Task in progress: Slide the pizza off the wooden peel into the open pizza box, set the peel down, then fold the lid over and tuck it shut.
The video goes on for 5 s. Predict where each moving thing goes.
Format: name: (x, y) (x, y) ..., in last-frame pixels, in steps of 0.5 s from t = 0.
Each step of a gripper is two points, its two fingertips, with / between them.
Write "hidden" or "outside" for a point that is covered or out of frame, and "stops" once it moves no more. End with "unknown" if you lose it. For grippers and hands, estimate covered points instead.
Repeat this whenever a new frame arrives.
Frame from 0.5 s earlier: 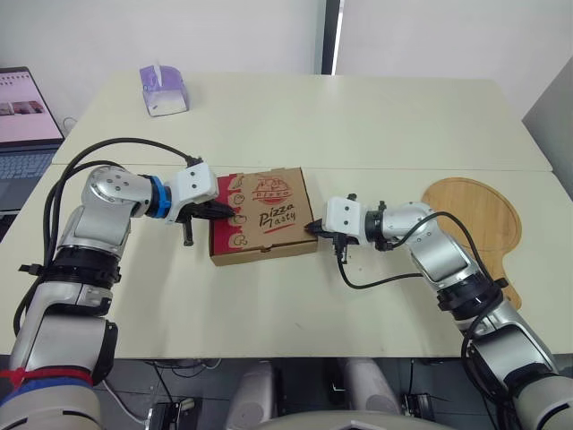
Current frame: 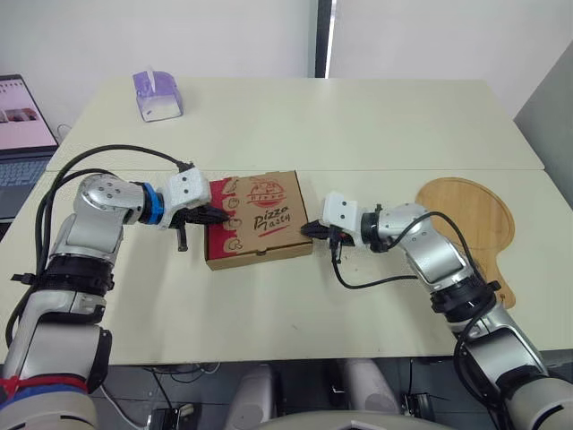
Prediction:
cardboard pizza box: (259, 219) (261, 218) (264, 217) (288, 224) (310, 227) stops
left gripper: (228, 215)/(230, 218) (222, 218)/(224, 221) (216, 222)/(217, 225) (239, 225)/(240, 229) (262, 224)/(263, 228) (264, 216)/(265, 219) (279, 236)/(280, 239) (286, 240)/(287, 244) (283, 220)/(284, 224) (285, 199)/(287, 203) (256, 184)/(261, 192)
right gripper: (302, 228)/(301, 231) (308, 225)/(307, 229) (314, 223)/(313, 226) (339, 232)/(339, 236) (362, 239)/(361, 243) (368, 222)/(366, 225) (346, 234)/(344, 237) (331, 257)/(329, 260) (337, 236)/(335, 240) (340, 198)/(339, 201) (375, 177)/(370, 185)

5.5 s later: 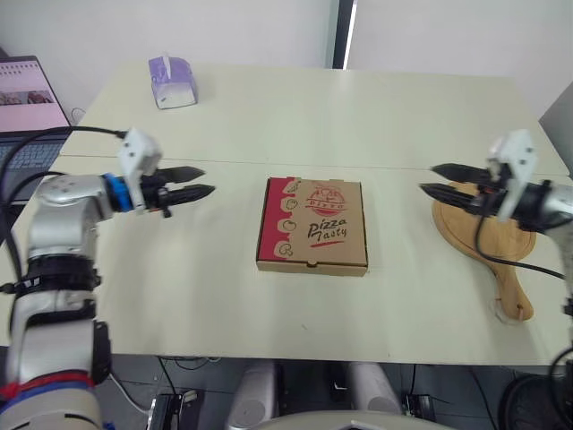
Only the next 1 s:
left gripper: (205, 172)/(216, 188) (150, 182)/(178, 205) (139, 224)/(167, 245)
right gripper: (431, 168)/(419, 185) (466, 180)/(444, 212) (516, 219)/(492, 254)

